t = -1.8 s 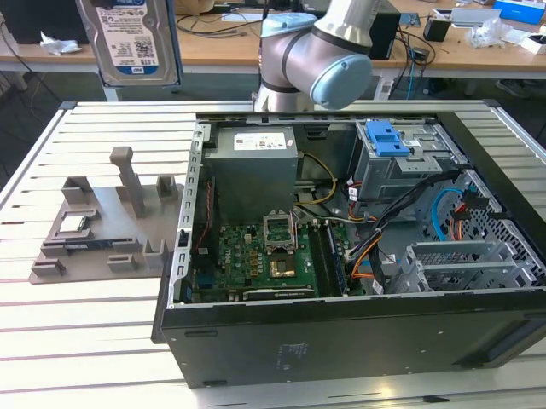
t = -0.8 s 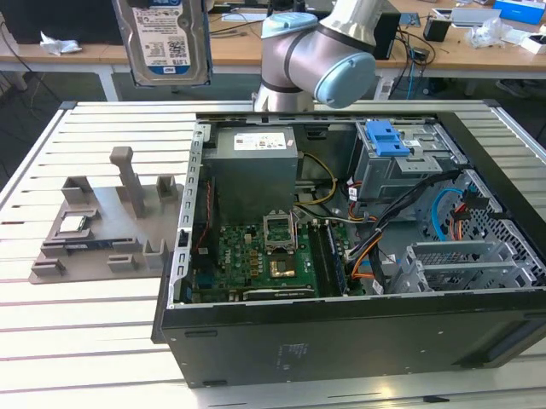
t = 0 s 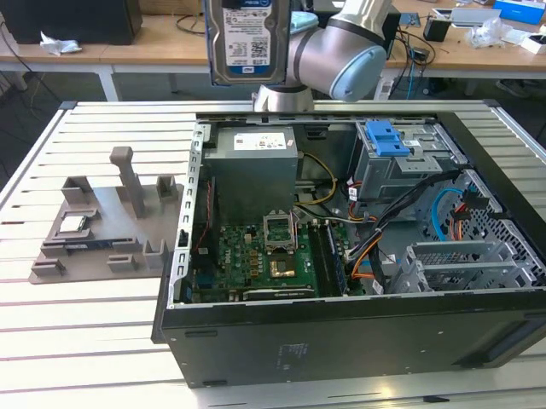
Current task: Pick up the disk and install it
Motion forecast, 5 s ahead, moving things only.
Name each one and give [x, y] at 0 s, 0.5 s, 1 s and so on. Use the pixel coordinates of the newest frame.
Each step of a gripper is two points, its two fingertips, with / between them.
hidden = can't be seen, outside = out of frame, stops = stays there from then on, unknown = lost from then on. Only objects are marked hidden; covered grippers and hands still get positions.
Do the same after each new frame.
hard disk in blue caddy: [247, 32] [267, 32] [288, 32] [308, 32] [328, 32] [335, 32] [340, 34] [342, 37] [344, 41] [347, 45] [349, 49]
black two-finger gripper: [232, 8]/[234, 1] [254, 8]/[255, 1] [276, 8]/[276, 1] [296, 8]/[295, 1] [317, 9]/[315, 2] [324, 9]/[322, 2] [329, 11]/[327, 4] [332, 15]/[329, 7] [334, 19]/[331, 11] [337, 23]/[334, 15] [339, 28]/[336, 19]

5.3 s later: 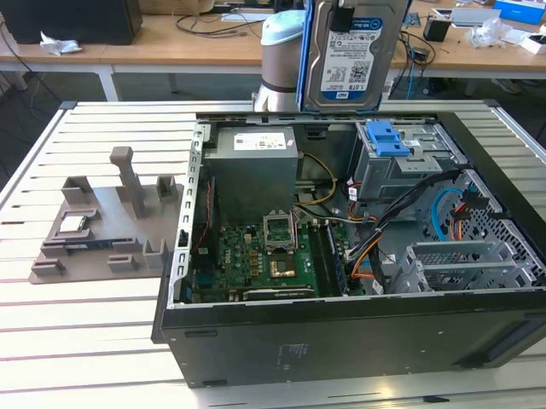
hard disk in blue caddy: [351, 51] [353, 53] [355, 56] [357, 60] [359, 63] [361, 67] [365, 73] [368, 79] [371, 84] [376, 93] [380, 99]
black two-finger gripper: [340, 31]/[337, 21] [342, 34]/[339, 25] [344, 38]/[340, 28] [346, 41]/[342, 32] [347, 45]/[344, 35] [350, 50]/[346, 40] [353, 58]/[349, 47] [357, 64]/[352, 53] [359, 70]/[355, 59] [364, 81]/[360, 69] [368, 88]/[363, 76]

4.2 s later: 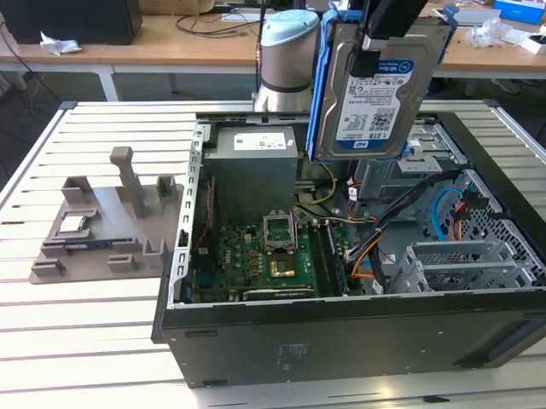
hard disk in blue caddy: [374, 89] [378, 96] [381, 102] [386, 109] [390, 115] [395, 124] [400, 132] [406, 144] [411, 153] stops
black two-finger gripper: [362, 76]/[357, 64] [366, 84]/[361, 72] [369, 91]/[364, 79] [374, 99]/[368, 86] [378, 107]/[372, 94] [383, 117]/[377, 103] [387, 127]/[381, 113] [392, 140]/[386, 125] [397, 151]/[390, 135] stops

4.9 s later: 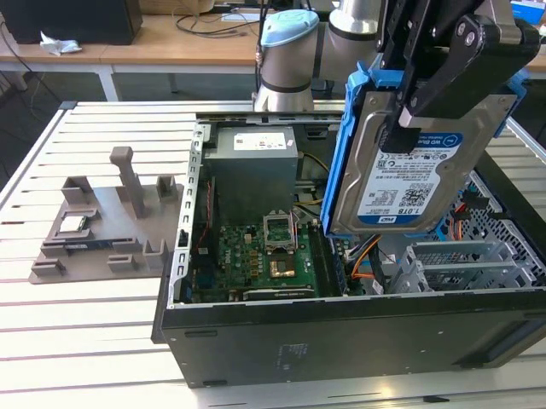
hard disk in blue caddy: [412, 154] [423, 154] [434, 154] [447, 154] [461, 154] [474, 155] [482, 162] [490, 171] [507, 171] [518, 172] [521, 177]
black two-finger gripper: [396, 152]/[389, 135] [408, 152]/[400, 135] [419, 152]/[411, 135] [433, 152]/[425, 135] [448, 152]/[438, 135] [462, 152]/[452, 136] [471, 160]/[461, 144] [481, 169]/[470, 153] [499, 169]/[488, 153] [510, 170]/[498, 154] [514, 175]/[502, 159]

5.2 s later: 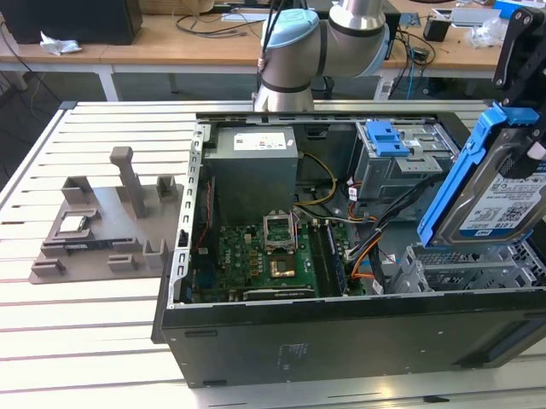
hard disk in blue caddy: [523, 179] [523, 179] [522, 180] [521, 182] [520, 184] [519, 186] [518, 189] [517, 191] [514, 195] [510, 201] [504, 208]
black two-finger gripper: [515, 177]/[503, 161] [515, 177]/[503, 161] [514, 178]/[503, 162] [512, 181]/[500, 165] [511, 183]/[499, 167] [509, 185]/[498, 170] [508, 188]/[496, 172] [507, 190]/[495, 175] [504, 194]/[493, 179] [499, 200]/[488, 184] [494, 207]/[483, 192]

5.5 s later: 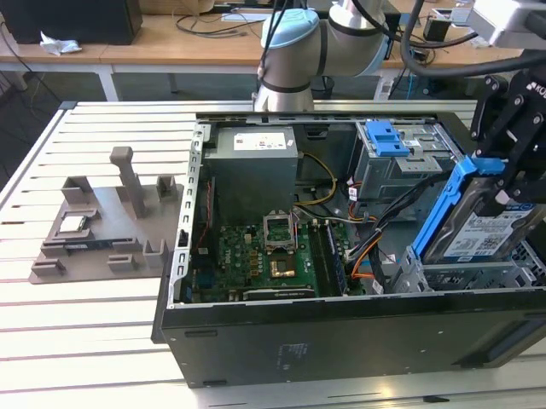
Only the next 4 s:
hard disk in blue caddy: [499, 216] [495, 221] [492, 223] [466, 254] [450, 273] stops
black two-finger gripper: [488, 216]/[478, 201] [483, 222]/[473, 207] [480, 224]/[471, 210] [482, 226]/[467, 203] [481, 225]/[465, 200] [475, 220]/[467, 204] [470, 216]/[466, 209] [472, 215]/[469, 211] [477, 216]/[474, 212]

